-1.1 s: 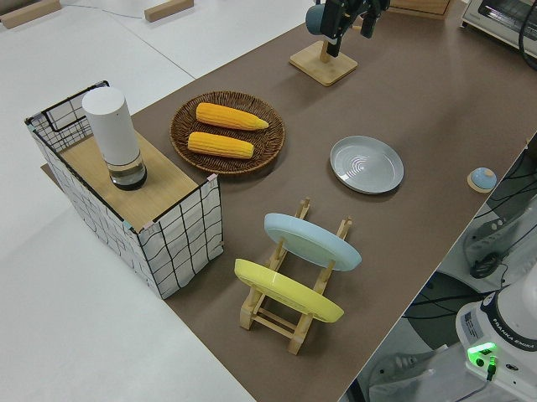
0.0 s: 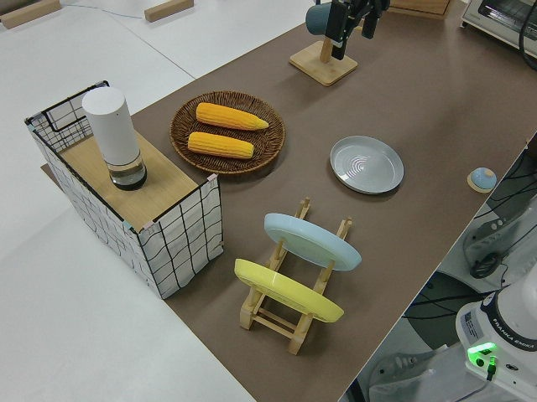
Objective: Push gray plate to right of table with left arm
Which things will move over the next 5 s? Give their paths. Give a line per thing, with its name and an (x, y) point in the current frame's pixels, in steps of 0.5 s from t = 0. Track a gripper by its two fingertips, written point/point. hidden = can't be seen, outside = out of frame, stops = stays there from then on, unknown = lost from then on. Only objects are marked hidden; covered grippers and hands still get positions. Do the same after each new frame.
gray plate: (367, 165) (367, 165) (367, 165) (367, 165) (367, 165) (367, 165) (367, 165) (369, 161) (373, 156) (388, 142) (409, 124)
black robot gripper: (338, 59)/(368, 38) (338, 74)/(366, 53) (338, 99)/(364, 78) (338, 138)/(363, 116) (338, 177)/(361, 154) (341, 184)/(363, 161) (344, 191)/(366, 168) (349, 187)/(369, 166) (354, 177)/(373, 157) (370, 161)/(389, 142) (395, 142)/(411, 124)

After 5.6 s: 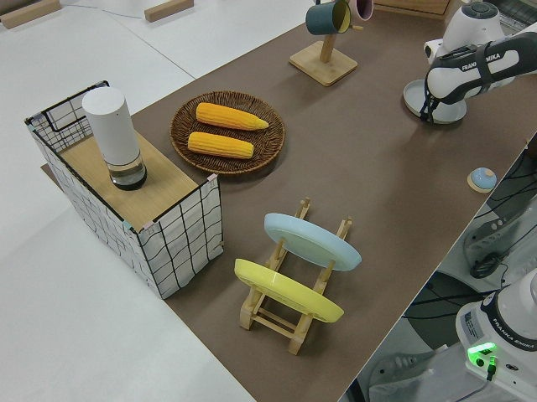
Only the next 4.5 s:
gray plate: (435, 101) (442, 92) (447, 87) (450, 84) (453, 82) stops
black robot gripper: (424, 119)/(439, 102) (433, 109)/(447, 93) (435, 104)/(448, 88) (432, 100)/(446, 84) (429, 97)/(443, 80) (401, 96)/(417, 77) (374, 94)/(394, 75) (353, 91)/(375, 73) (339, 81)/(364, 63) (338, 61)/(366, 40)

